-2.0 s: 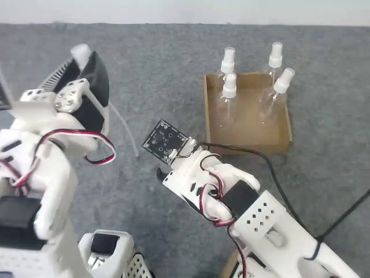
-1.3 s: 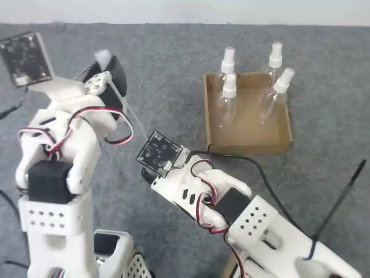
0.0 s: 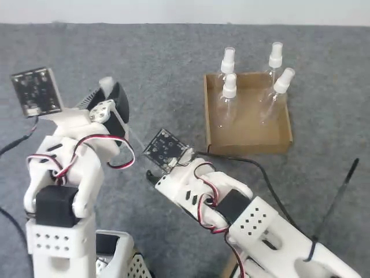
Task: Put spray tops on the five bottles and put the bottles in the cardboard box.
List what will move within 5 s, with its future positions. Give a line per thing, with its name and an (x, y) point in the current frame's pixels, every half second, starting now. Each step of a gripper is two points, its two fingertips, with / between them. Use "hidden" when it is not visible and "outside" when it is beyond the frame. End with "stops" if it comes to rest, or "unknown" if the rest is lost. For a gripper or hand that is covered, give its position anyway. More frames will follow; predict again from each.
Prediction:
white spray top with dip tube: (118, 104) (133, 118) (147, 133) (156, 141) (158, 140) (163, 129) (172, 91) (162, 98) (193, 107) (237, 97) (245, 115)
clear plastic bottle: (166, 170) (170, 167) (173, 165) (175, 164) (175, 164) (178, 155) (185, 119) (175, 125) (195, 131) (232, 134) (237, 147)
left gripper: (102, 87)/(118, 82) (118, 93)/(138, 92) (133, 99)/(159, 102) (117, 95)/(130, 97) (120, 101)/(129, 103) (119, 104)/(134, 107) (139, 133)/(166, 144) (149, 136)/(187, 157) stops
right gripper: (148, 171)/(165, 152) (148, 165)/(166, 147) (149, 159)/(167, 142) (149, 154)/(167, 140) (150, 153)/(169, 139) (154, 142)/(175, 129) (161, 107)/(185, 95) (150, 116)/(175, 104) (171, 114)/(198, 105) (223, 113)/(247, 104) (232, 123)/(253, 115)

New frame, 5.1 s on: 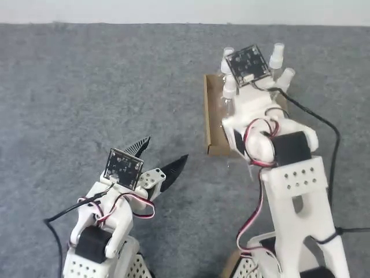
white spray top with dip tube: (247, 119) (313, 150) (354, 171) (357, 177) (358, 178) (358, 178) (362, 182) (355, 180) (313, 154) (241, 125) (182, 126)
clear plastic bottle: (238, 149) (249, 160) (256, 167) (256, 168) (255, 169) (253, 175) (246, 179) (228, 185) (210, 193) (213, 198) (214, 200)
left gripper: (150, 137)/(188, 155) (186, 150)/(207, 166) (219, 158)/(230, 176) (243, 159)/(254, 184) (244, 161)/(254, 185) (244, 166)/(253, 186) (237, 170)/(246, 190) (219, 177)/(229, 197) (199, 182)/(211, 202) (161, 155)/(182, 169) (97, 136)/(126, 141)
right gripper: (234, 125)/(254, 117) (303, 151)/(319, 149) (346, 169)/(358, 170) (349, 174)/(361, 176) (351, 175)/(364, 177) (351, 175)/(364, 177) (355, 179)/(367, 181) (347, 175)/(359, 177) (306, 145)/(320, 146) (234, 114)/(247, 113) (177, 117)/(191, 118)

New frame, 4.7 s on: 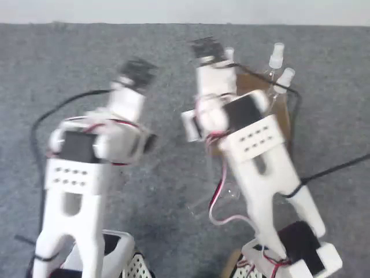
white spray top with dip tube: (207, 120) (165, 129) (152, 129) (153, 131) stops
clear plastic bottle: (213, 200) (214, 200) (216, 200) (215, 201) (218, 199) (219, 198) (214, 202) (214, 206) (214, 206) (211, 209) (213, 210)
left gripper: (126, 132)/(154, 139) (78, 139)/(108, 142) (81, 142)/(111, 146) (81, 143)/(111, 146) (85, 142)/(115, 146) (92, 142)/(121, 147) (94, 143)/(123, 148) (97, 142)/(126, 149) stops
right gripper: (199, 112)/(213, 111) (162, 120)/(176, 122) (158, 127)/(180, 129) (185, 151)/(209, 153) (205, 170)/(229, 173) (210, 178)/(234, 183) (209, 186)/(233, 190) (210, 195)/(235, 197) (234, 178)/(258, 177) (216, 189)/(240, 193) (205, 197)/(228, 204)

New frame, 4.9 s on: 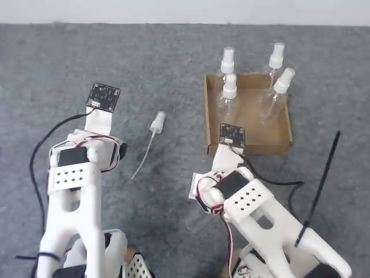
white spray top with dip tube: (153, 133) (153, 133) (153, 133) (153, 133) (153, 133) (149, 135) (142, 152) (136, 174) stops
clear plastic bottle: (209, 211) (228, 206) (247, 201) (277, 197) hidden hidden hidden hidden hidden hidden hidden
left gripper: (97, 142)/(126, 149) (101, 142)/(130, 148) (105, 142)/(134, 148) (125, 127)/(153, 133) (143, 116)/(168, 121) (146, 115)/(166, 119) (141, 133)/(158, 137) (135, 156)/(151, 160) (136, 156)/(151, 160) (136, 156)/(151, 160) (136, 158)/(149, 163)
right gripper: (201, 197)/(225, 206) (219, 194)/(242, 197) (237, 190)/(259, 188) (264, 190)/(283, 179) (279, 191)/(297, 177) (280, 192)/(298, 178) (281, 193)/(299, 181) (283, 195)/(302, 184) (297, 193)/(317, 184) (326, 189)/(346, 181) (326, 187)/(346, 179)

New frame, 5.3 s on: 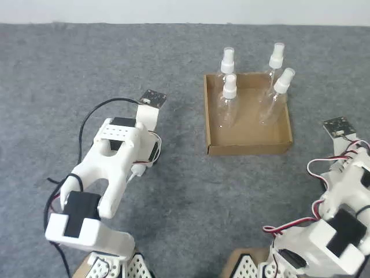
white spray top with dip tube: (134, 175) (134, 175) hidden hidden hidden (104, 110) (99, 93) (114, 91) (119, 89) (120, 87) (134, 97)
clear plastic bottle: hidden hidden hidden hidden hidden hidden (176, 171) (169, 167) (168, 166) (169, 170) (168, 173)
left gripper: (135, 159)/(147, 164) (135, 159)/(147, 164) (121, 146)/(135, 149) (119, 148)/(132, 151) (114, 128)/(127, 130) (95, 89)/(111, 87) (77, 69)/(97, 63) (93, 67)/(112, 61) (100, 65)/(118, 59) (103, 64)/(120, 58) (120, 74)/(137, 70)
right gripper: (326, 187)/(346, 179) (330, 184)/(350, 177) (334, 173)/(354, 165) (332, 171)/(351, 161) (303, 152)/(322, 142) (219, 148)/(238, 136) (157, 171)/(175, 155) (149, 167)/(167, 150) (147, 166)/(165, 149) (148, 171)/(166, 153) (147, 174)/(164, 156)

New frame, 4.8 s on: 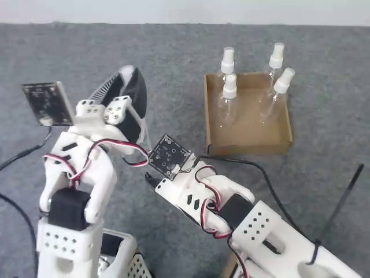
white spray top with dip tube: (134, 95) (136, 102) (147, 117) (155, 138) (158, 140) (161, 141) (168, 122) (170, 88) (169, 92) (179, 100) (190, 94)
clear plastic bottle: (168, 173) (168, 173) (172, 167) (175, 168) (175, 168) (176, 168) (179, 149) (179, 118) (175, 122) (179, 128) (191, 123)
left gripper: (120, 72)/(137, 68) (123, 80)/(140, 76) (135, 96)/(154, 96) (140, 104)/(167, 110) (132, 103)/(158, 108) (123, 102)/(148, 105) (125, 110)/(152, 115) (140, 126)/(174, 139) (150, 130)/(185, 151) (154, 130)/(189, 152) (153, 131)/(185, 147)
right gripper: (146, 173)/(164, 155) (147, 172)/(165, 153) (148, 162)/(165, 139) (152, 163)/(169, 138) (153, 162)/(170, 139) (154, 160)/(172, 140) (158, 140)/(179, 123) (158, 109)/(182, 97) (155, 111)/(180, 102) (159, 114)/(186, 106) (174, 112)/(198, 104)

